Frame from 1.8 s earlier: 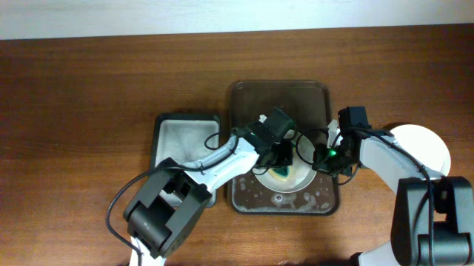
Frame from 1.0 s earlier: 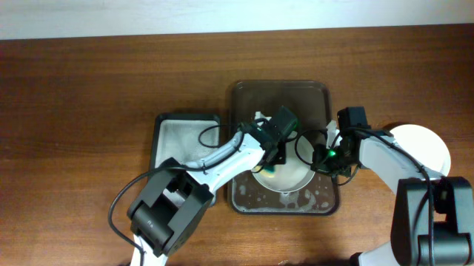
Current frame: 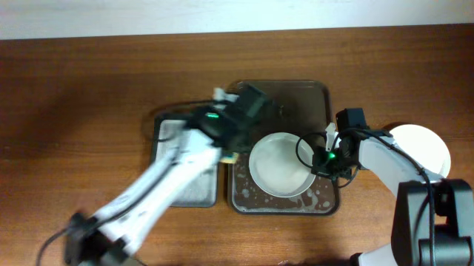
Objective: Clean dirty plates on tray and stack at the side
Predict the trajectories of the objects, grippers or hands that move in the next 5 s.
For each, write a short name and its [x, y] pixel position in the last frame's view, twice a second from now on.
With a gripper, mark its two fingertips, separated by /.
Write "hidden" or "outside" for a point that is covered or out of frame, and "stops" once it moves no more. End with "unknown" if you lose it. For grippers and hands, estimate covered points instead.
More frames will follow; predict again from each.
green and yellow sponge: [230, 149] [216, 156] [202, 164] [191, 170] stops
white plate: [282, 165] [285, 159] [288, 154] [291, 149] [294, 148] [298, 146] [302, 143] [303, 138] [304, 141] [381, 135] [410, 152]
robot's left gripper: [224, 139]/[224, 139] [183, 163]/[202, 162] [152, 159]/[194, 158] [150, 161]/[192, 161] stops
robot's right gripper: [313, 172]/[313, 172] [337, 166]/[337, 166] [330, 151]/[330, 151] [326, 148]/[326, 148] [324, 146]/[324, 146] [326, 147]/[326, 147] [337, 146]/[337, 146] [332, 140]/[332, 140] [324, 150]/[324, 150] [435, 165]/[435, 165] [412, 119]/[423, 132]

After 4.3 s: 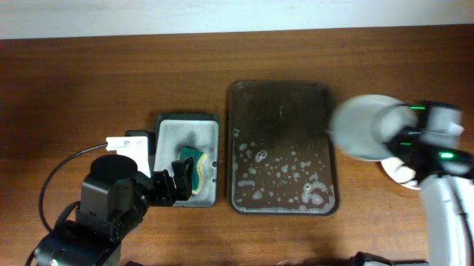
white plate: [370, 128] [399, 145] [416, 156] stops
robot's left gripper: [150, 162]/[191, 161] [150, 162]/[191, 161] [150, 161]/[191, 161] [150, 162]/[191, 161] [150, 162]/[191, 161] [150, 162]/[191, 161] [149, 163]/[191, 163] [107, 157]/[147, 152] [115, 162]/[155, 161] [121, 170]/[159, 167] [121, 170]/[159, 167]
robot's right gripper: [403, 146]/[403, 146] [427, 162]/[438, 179] [328, 127]/[362, 124] [314, 164]/[350, 141] [323, 172]/[363, 158] [316, 167]/[354, 155] stops

